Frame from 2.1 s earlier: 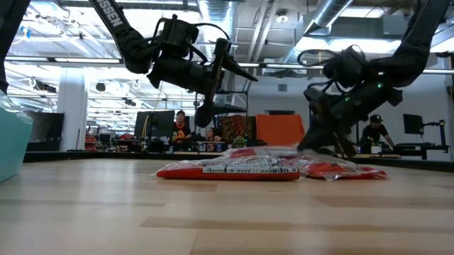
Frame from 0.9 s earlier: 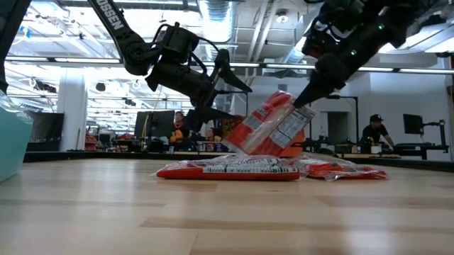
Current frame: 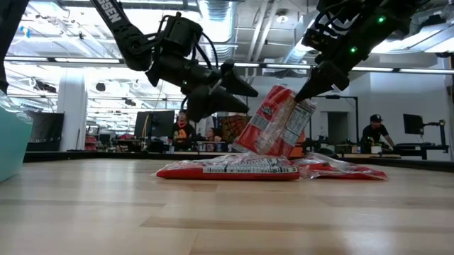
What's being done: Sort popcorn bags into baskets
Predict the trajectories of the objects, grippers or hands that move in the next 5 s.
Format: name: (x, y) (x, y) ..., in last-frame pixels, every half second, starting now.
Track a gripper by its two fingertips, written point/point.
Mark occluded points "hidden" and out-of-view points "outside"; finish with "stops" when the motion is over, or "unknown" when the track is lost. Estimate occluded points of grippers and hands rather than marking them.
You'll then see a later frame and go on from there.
red popcorn bag: (275, 124) (275, 122) (275, 122) (275, 121) (274, 121) (273, 121) (273, 120) (279, 104) (294, 38) (244, 5) (106, 14)
robot's left gripper: (250, 109)/(257, 94) (250, 115)/(251, 100) (256, 108)/(253, 95) (252, 116)/(251, 102) (260, 115)/(259, 101) (285, 112)/(279, 99) (282, 113)/(281, 109) (285, 101)/(285, 100) (295, 12)/(295, 9) outside outside
robot's right gripper: (296, 101)/(296, 101) (294, 99)/(294, 98) (294, 98)/(294, 98) (293, 98)/(293, 98) (293, 98)/(293, 97) (293, 98)/(293, 98) (292, 98)/(292, 97) (301, 61)/(301, 60) (323, 41)/(323, 41) (328, 47)/(327, 48) (324, 51)/(324, 53)

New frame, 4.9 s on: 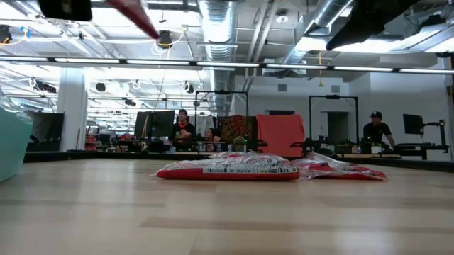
red popcorn bag: (128, 10) (20, 30) (2, 21) (2, 34) (5, 45) (9, 52) (12, 55) (10, 55) (8, 57) hidden hidden
teal plastic basket: (13, 144) (13, 144) (13, 144) (13, 144) (13, 141) (13, 138) (14, 135) stops
robot's right gripper: (326, 48)/(325, 49) (317, 56)/(316, 58) (312, 60)/(312, 61) (312, 60)/(311, 61) (312, 60)/(311, 61) (310, 58)/(309, 59) (310, 58)/(309, 59) (305, 53)/(305, 53) stops

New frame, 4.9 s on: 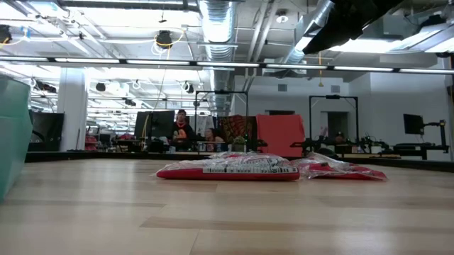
red popcorn bag: (245, 160) (245, 160) (245, 160) (245, 160) (245, 160) (243, 157) (242, 140) (249, 105) (249, 86) (249, 80) (248, 77)
robot's left gripper: outside outside (92, 66)/(100, 49) (175, 92)/(197, 71) (189, 93)/(210, 72) (189, 94)/(209, 72) (188, 95)/(209, 72) (207, 75)/(222, 52) (213, 70)/(223, 50) (216, 77)/(225, 57) (239, 83)/(243, 63)
robot's right gripper: (304, 52)/(304, 53) (304, 52)/(304, 53) (307, 66)/(308, 67) (296, 106)/(304, 110) (270, 156)/(283, 165) (263, 158)/(265, 159) (258, 126)/(258, 126) (262, 80)/(263, 80) (264, 66)/(264, 66) (259, 54)/(259, 54) (258, 53)/(258, 53)

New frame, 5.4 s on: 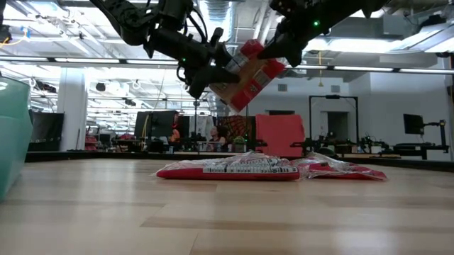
red popcorn bag: (248, 75) (245, 72) (244, 62) (197, 43) (96, 25) (35, 29) (12, 44) (8, 47) (11, 80) hidden hidden
robot's left gripper: (241, 80)/(243, 69) (238, 78)/(239, 78) (236, 79)/(236, 78) (218, 42)/(219, 41) (99, 36)/(100, 35) outside outside outside outside outside (87, 50)/(105, 28)
robot's right gripper: (258, 58)/(258, 57) (253, 52)/(254, 48) (292, 47)/(293, 48) (327, 60)/(327, 63) (323, 67)/(323, 69) (315, 76)/(315, 76) (313, 82)/(313, 82) (315, 82)/(313, 82) (315, 82)/(313, 82) (314, 84)/(312, 86) (328, 141)/(339, 147)

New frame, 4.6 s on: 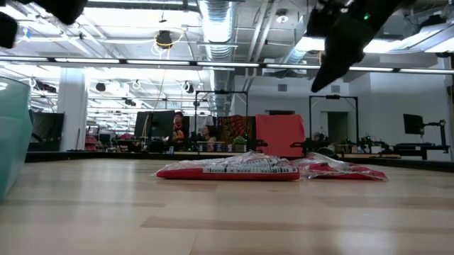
red popcorn bag: (336, 169) (336, 169) (336, 169) (338, 169) (328, 168) (311, 166) (287, 143) (267, 124) (268, 121) (272, 118) (275, 114)
red popcorn bag: (228, 169) (228, 169) (228, 169) (228, 169) (221, 169) (211, 168) (204, 168) stops
robot's left gripper: outside (96, 52)/(113, 31) (108, 63)/(126, 45) (115, 67)/(132, 51) (118, 70)/(136, 54) (123, 71)/(141, 57) (150, 69)/(168, 54) (200, 90)/(217, 72) (233, 115)/(247, 97) (258, 98)/(261, 84) (255, 108)/(258, 95)
robot's right gripper: (313, 89)/(312, 92) (330, 149)/(344, 156) (329, 166)/(348, 172) (329, 147)/(333, 151) (337, 175)/(332, 179) (330, 169)/(330, 169) (297, 123)/(297, 123) (282, 95)/(283, 95) (282, 93)/(282, 93) (281, 90)/(281, 90) (273, 83)/(273, 83)

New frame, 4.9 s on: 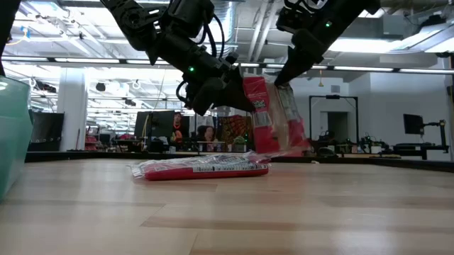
red popcorn bag: (275, 115) (274, 109) (273, 102) (271, 88) (270, 88) (267, 89) (264, 82) (263, 78) (263, 76) (266, 78) (272, 67)
robot's left gripper: (255, 109)/(258, 96) (261, 98)/(263, 86) (264, 92)/(263, 81) (268, 78)/(263, 69) (265, 82)/(260, 72) (260, 87)/(257, 76) (260, 88)/(256, 76) (261, 86)/(258, 74) (260, 83)/(259, 72) (258, 83)/(258, 82) (264, 74)/(265, 71)
robot's right gripper: (276, 86)/(276, 86) (270, 81)/(270, 81) (263, 73)/(263, 73) (256, 65)/(256, 65) (257, 64)/(257, 64) (257, 62)/(257, 62) (254, 58)/(254, 58) (254, 55)/(255, 55) (256, 56)/(256, 56) (258, 54)/(258, 55) (311, 57)/(308, 60)

